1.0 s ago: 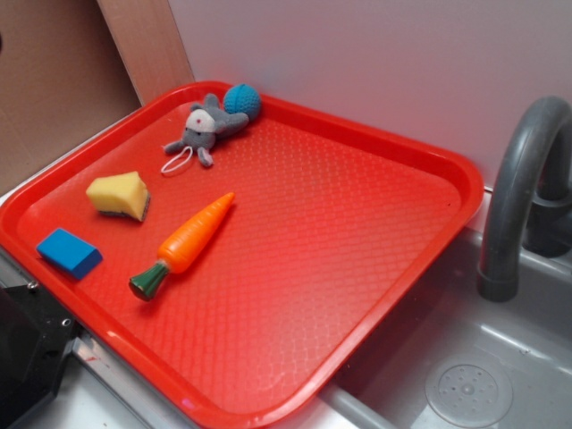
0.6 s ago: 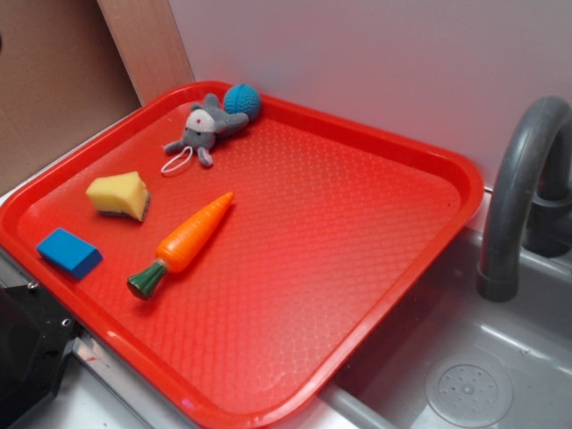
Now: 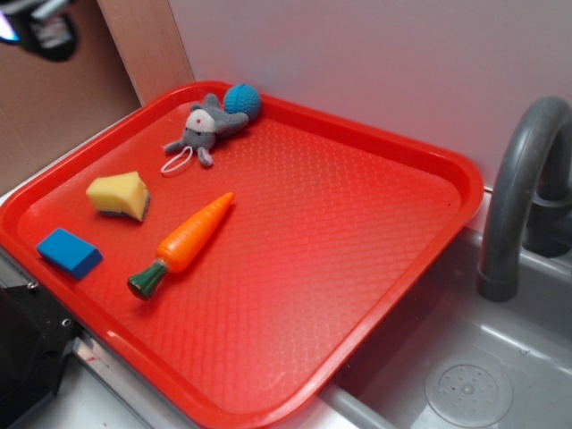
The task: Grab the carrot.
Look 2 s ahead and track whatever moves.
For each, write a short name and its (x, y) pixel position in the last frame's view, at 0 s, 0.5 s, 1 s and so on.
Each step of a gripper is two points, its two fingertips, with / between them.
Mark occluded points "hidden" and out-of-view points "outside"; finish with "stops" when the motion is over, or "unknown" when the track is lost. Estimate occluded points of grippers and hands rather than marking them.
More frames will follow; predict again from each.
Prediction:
orange toy carrot: (185, 242) (185, 242) (185, 242) (190, 244) (174, 219)
robot's right gripper: (27, 40)/(66, 52) (105, 142)/(148, 164) (130, 225)/(168, 255) (185, 254)/(223, 282) (172, 242)/(198, 267)

